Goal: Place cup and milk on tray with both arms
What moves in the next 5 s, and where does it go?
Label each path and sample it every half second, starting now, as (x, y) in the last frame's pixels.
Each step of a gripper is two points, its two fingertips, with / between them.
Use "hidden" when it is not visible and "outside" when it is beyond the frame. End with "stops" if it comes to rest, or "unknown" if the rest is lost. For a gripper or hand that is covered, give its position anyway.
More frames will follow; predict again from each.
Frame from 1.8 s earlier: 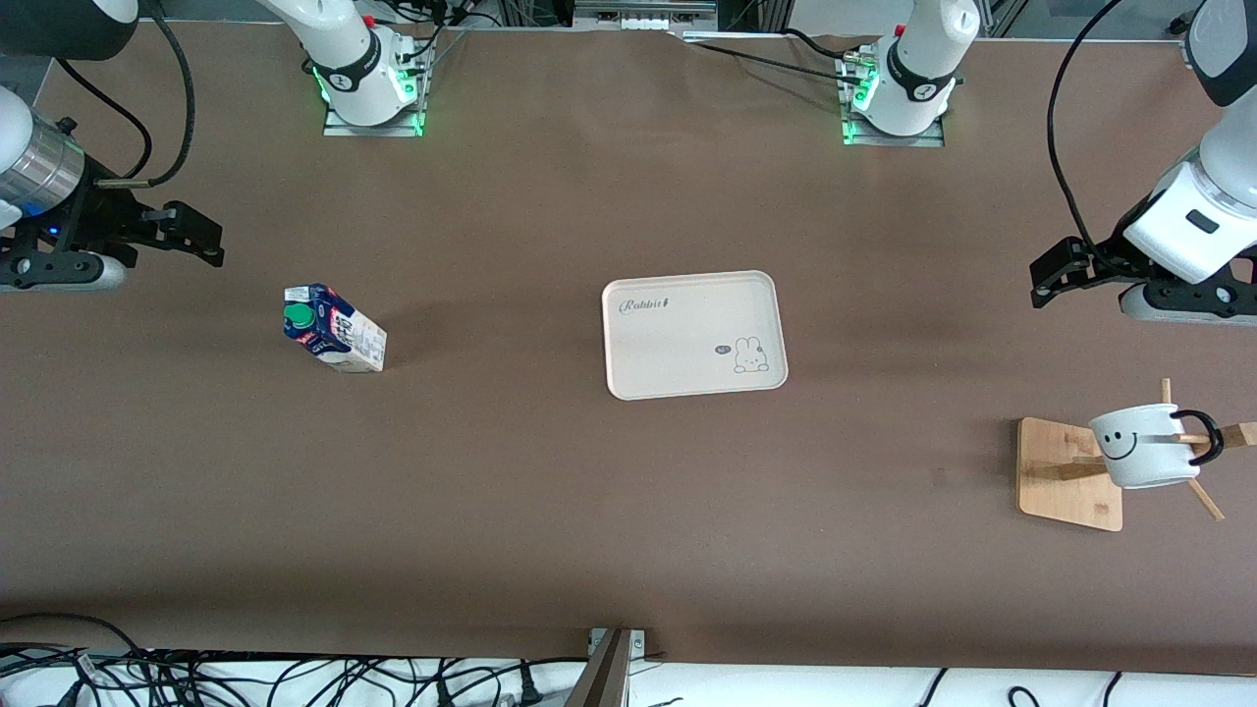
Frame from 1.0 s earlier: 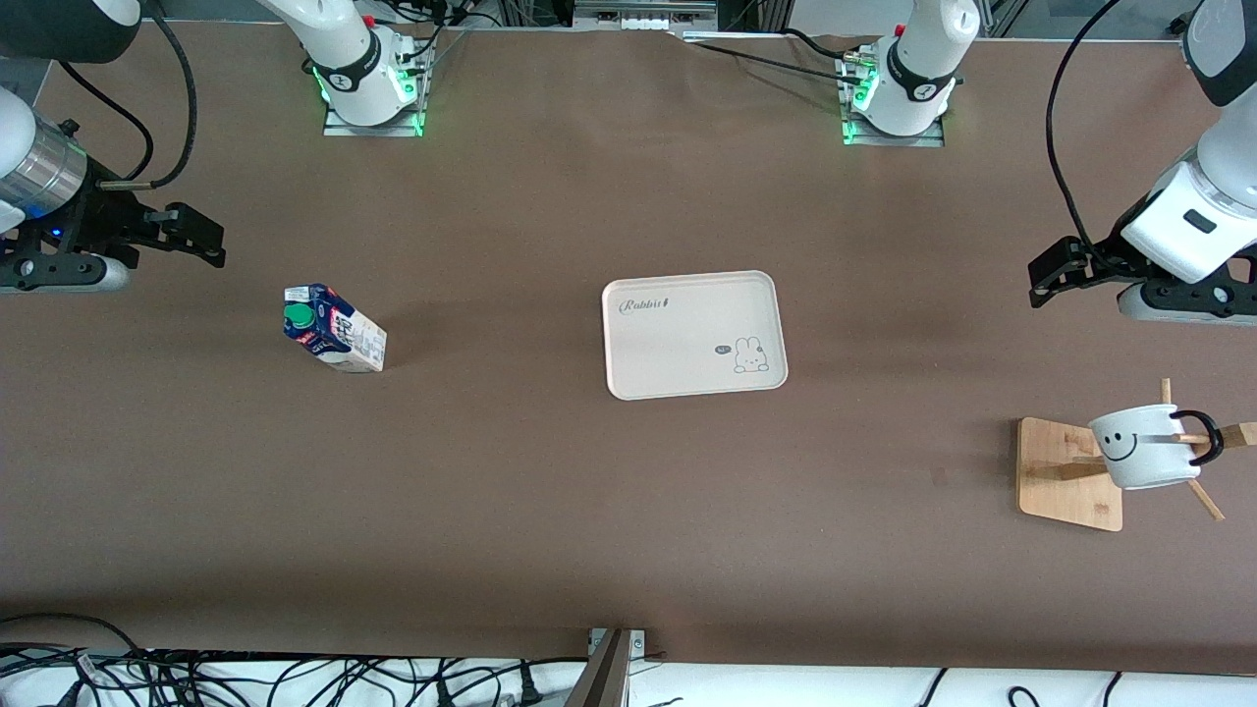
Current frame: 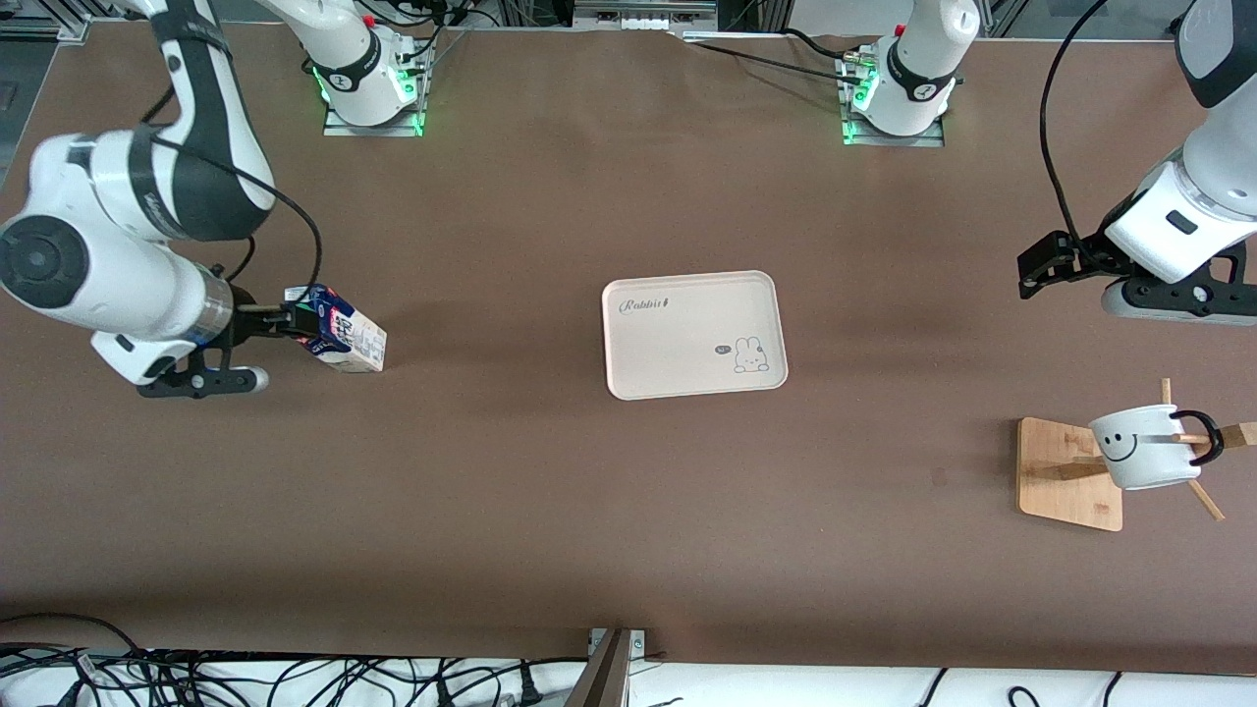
blue and white milk carton: (336, 330) (336, 330) (336, 330) (337, 329) (339, 327) (355, 326) (458, 324) (562, 323) (629, 321) stops
white smiley cup: (1147, 446) (1147, 446) (1147, 446) (1147, 446) (1147, 446) (1147, 447) (1150, 452) (1153, 458) (1146, 460) (1120, 455) (1094, 450)
robot's left gripper: (1024, 293)/(1104, 298) (1009, 339)/(1088, 345) (1025, 367)/(1101, 365) (1058, 393)/(1117, 375) (1075, 406)/(1114, 380) (1086, 441)/(1122, 414) (1097, 448)/(1112, 436) (1100, 447)/(1110, 440) (1104, 444)/(1106, 443) (1102, 444)/(1104, 443) (1046, 423)/(1048, 422)
robot's right gripper: (243, 334)/(308, 331) (281, 331)/(339, 330) (281, 307)/(339, 308) (273, 303)/(331, 304) (286, 300)/(327, 302) (297, 299)/(327, 300) (425, 277)/(455, 277) (576, 277)/(606, 277) (606, 283)/(635, 282) (598, 289)/(639, 288) (533, 291)/(597, 296)

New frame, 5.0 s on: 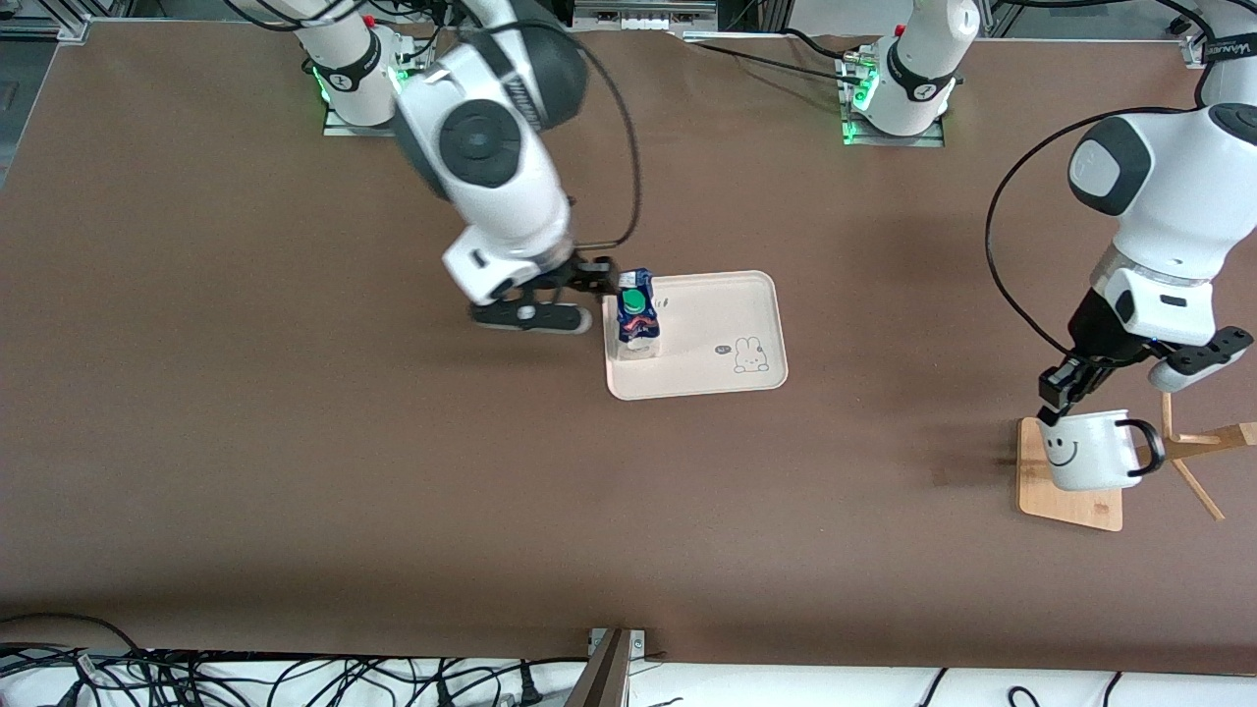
white smiley cup: (1094, 450) (1038, 422) (993, 340) (913, 284) (839, 272) (773, 264) (755, 284) (743, 293) (747, 298) (751, 302) (754, 306)
robot's left gripper: (1046, 423)/(1048, 422) (993, 385)/(997, 384) (971, 290)/(976, 290) (912, 226)/(916, 226) (824, 223)/(828, 224) (757, 258)/(760, 257) (733, 283)/(736, 282) (719, 287)/(722, 286) (709, 291)/(731, 283) (702, 298)/(752, 279) (746, 303)/(806, 284)
robot's right gripper: (533, 291)/(597, 296) (332, 289)/(404, 291) (221, 242)/(291, 240) (150, 240)/(219, 234) (158, 221)/(228, 215) (144, 225)/(218, 219) (123, 250)/(202, 244) (124, 261)/(203, 255) stops

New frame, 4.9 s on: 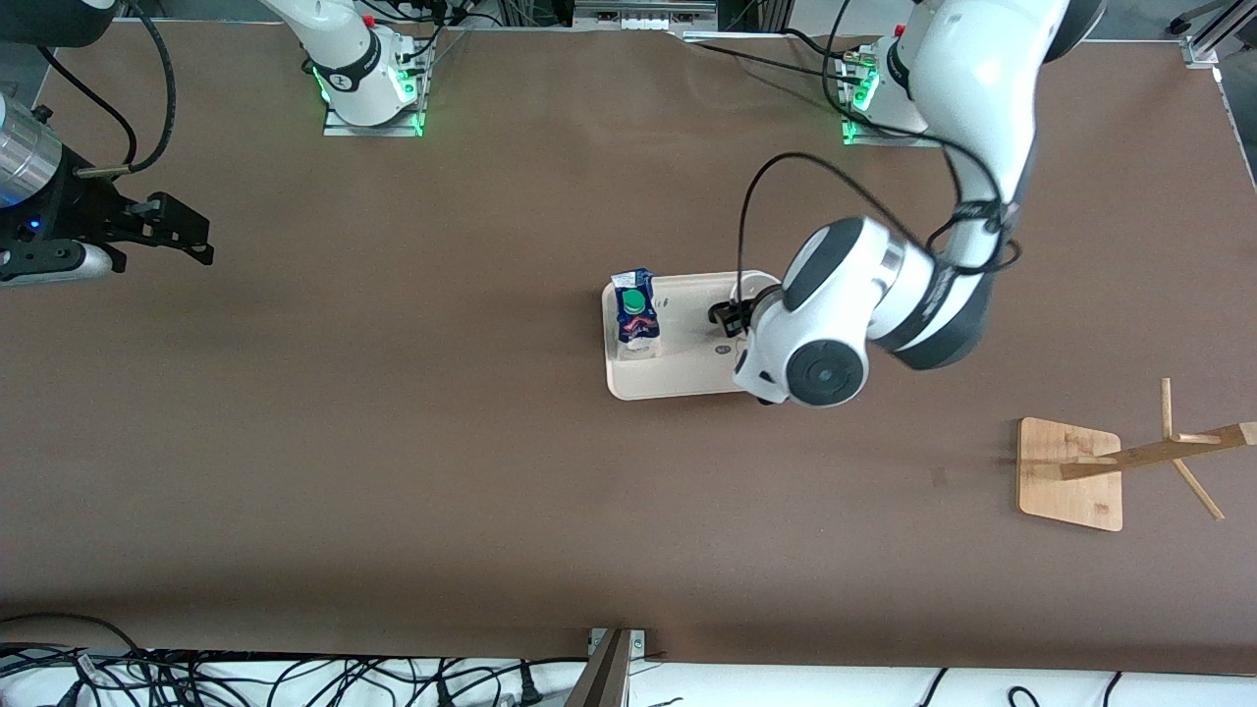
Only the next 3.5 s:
robot's left gripper: (734, 302)/(791, 283) (870, 310)/(942, 304) (991, 335)/(1073, 338) (1007, 354)/(1092, 357) (1014, 320)/(1102, 323) (1039, 267)/(1124, 268) (1058, 267)/(1140, 269) (1038, 270)/(1117, 271)

